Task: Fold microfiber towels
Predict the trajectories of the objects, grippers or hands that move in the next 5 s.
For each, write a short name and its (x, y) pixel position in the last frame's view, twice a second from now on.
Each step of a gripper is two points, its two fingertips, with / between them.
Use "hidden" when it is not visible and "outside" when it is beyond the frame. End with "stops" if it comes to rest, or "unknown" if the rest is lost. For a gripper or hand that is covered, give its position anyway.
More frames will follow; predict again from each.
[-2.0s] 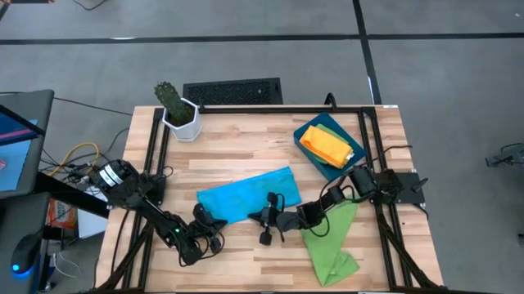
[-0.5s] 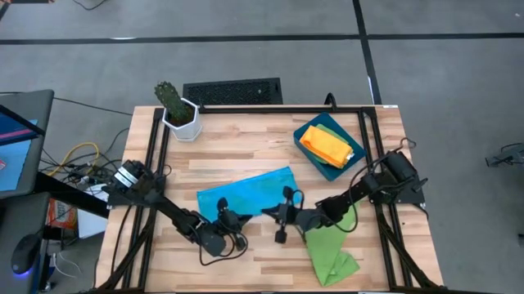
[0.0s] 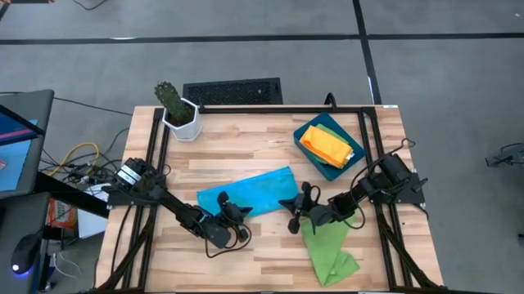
robot's left gripper: (253, 208)/(253, 208) (252, 211)/(252, 211) (247, 217)/(247, 217) (224, 223)/(224, 223) (226, 218)/(226, 218) (222, 224)/(222, 224) (213, 228)/(213, 228) (212, 228)/(212, 228) (210, 218)/(210, 218) (209, 222)/(209, 222) (202, 225)/(202, 225)

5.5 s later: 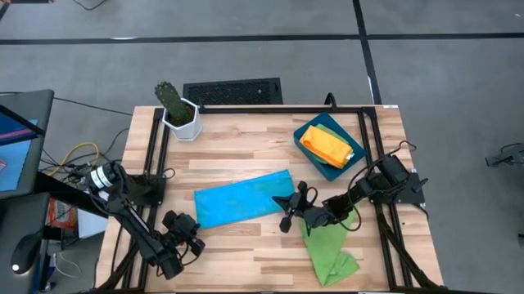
robot's left gripper: (199, 224)/(199, 224) (194, 225)/(194, 225) (202, 209)/(202, 209) (202, 196)/(202, 196) (206, 179)/(206, 179) (245, 202)/(245, 202) (267, 211)/(267, 211) (266, 214)/(266, 214) (264, 214)/(264, 214) (260, 212)/(260, 212) (259, 217)/(259, 217)
robot's right gripper: (273, 198)/(273, 198) (272, 192)/(272, 192) (273, 193)/(274, 193) (274, 197)/(274, 197) (273, 194)/(273, 194) (277, 206)/(277, 206) (280, 208)/(280, 208) (281, 209)/(281, 209) (283, 212)/(283, 212) (281, 219)/(281, 218) (285, 226)/(286, 218)

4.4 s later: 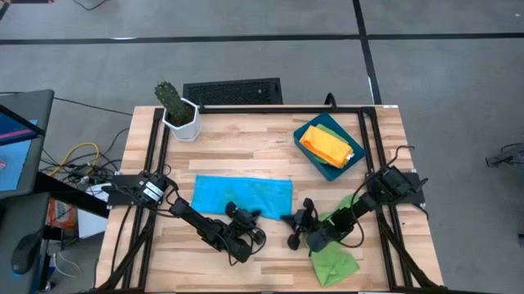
blue microfiber towel: (242, 198) (243, 198) (243, 198) (242, 199) (242, 201) (242, 202) (243, 203) (243, 205) (239, 207) (236, 207) (234, 207)
robot's left gripper: (260, 211)/(260, 211) (259, 216)/(259, 216) (259, 217)/(259, 217) (259, 217)/(259, 217) (259, 217)/(259, 217) (260, 222)/(260, 222) (266, 219)/(266, 219) (270, 226)/(270, 226) (263, 231)/(263, 231) (239, 227)/(239, 227) (235, 226)/(235, 226)
robot's right gripper: (281, 217)/(281, 217) (283, 227)/(284, 221) (285, 224)/(286, 216) (286, 222)/(287, 219) (272, 218)/(272, 218) (276, 223)/(277, 223) (279, 228)/(279, 227) (274, 225)/(274, 225) (263, 221)/(263, 220) (257, 225)/(257, 225) (247, 224)/(247, 224)

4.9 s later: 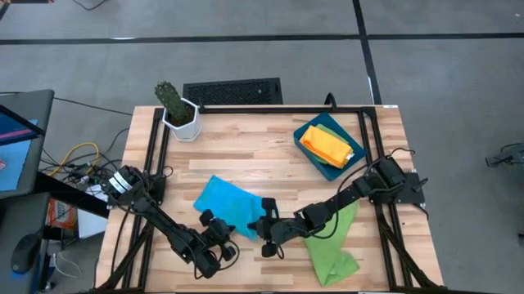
robot's left gripper: (235, 226)/(235, 226) (236, 226)/(236, 226) (236, 226)/(236, 226) (236, 227)/(236, 227) (236, 229)/(236, 229) (232, 233)/(232, 233) (248, 227)/(248, 227) (243, 229)/(243, 229) (243, 229)/(243, 229) (245, 224)/(245, 224) (240, 229)/(240, 229)
robot's right gripper: (248, 225)/(248, 225) (242, 226)/(242, 225) (239, 227)/(239, 226) (238, 224)/(238, 221) (236, 227)/(236, 218) (242, 225)/(242, 217) (251, 221)/(252, 216) (254, 218)/(254, 215) (250, 236)/(250, 236) stops

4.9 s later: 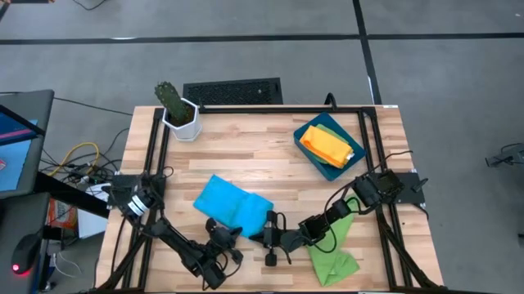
blue microfiber towel: (233, 207) (232, 208) (232, 208) (232, 208) (232, 208) (232, 208) (232, 208) (234, 207) (237, 208) (241, 211) (245, 213)
robot's left gripper: (241, 228)/(241, 228) (239, 230)/(239, 230) (241, 235)/(241, 235) (234, 225)/(234, 225) (234, 225)/(234, 225) (232, 220)/(232, 220) (205, 202)/(205, 202) (197, 202)/(200, 204) (201, 205)/(203, 206) (207, 208)/(207, 208) (225, 211)/(225, 211)
robot's right gripper: (250, 239)/(250, 238) (243, 215)/(243, 215) (245, 209)/(245, 208) (244, 210)/(245, 209) (246, 236)/(246, 236) (248, 239)/(248, 238) (249, 242)/(249, 241) (249, 245)/(250, 241) (248, 245)/(248, 241) (256, 241)/(257, 237) (262, 239)/(262, 236)

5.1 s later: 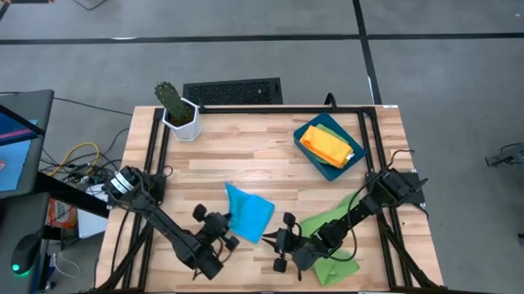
blue microfiber towel: (248, 214) (252, 218) stops
robot's left gripper: (231, 213)/(231, 213) (246, 221)/(246, 221) (251, 230)/(251, 230) (256, 236)/(258, 241) (242, 221)/(249, 231) (237, 219)/(241, 225) (239, 225)/(242, 230) (237, 223)/(240, 227) (234, 223)/(238, 229) stops
robot's right gripper: (262, 239)/(263, 235) (261, 234)/(262, 231) (263, 239)/(264, 236) (262, 240)/(263, 237) (256, 240)/(256, 236) (255, 248)/(256, 244) (254, 223)/(255, 220) (258, 226)/(259, 223) (275, 247)/(271, 237) (272, 230)/(270, 222) (271, 223)/(271, 222)

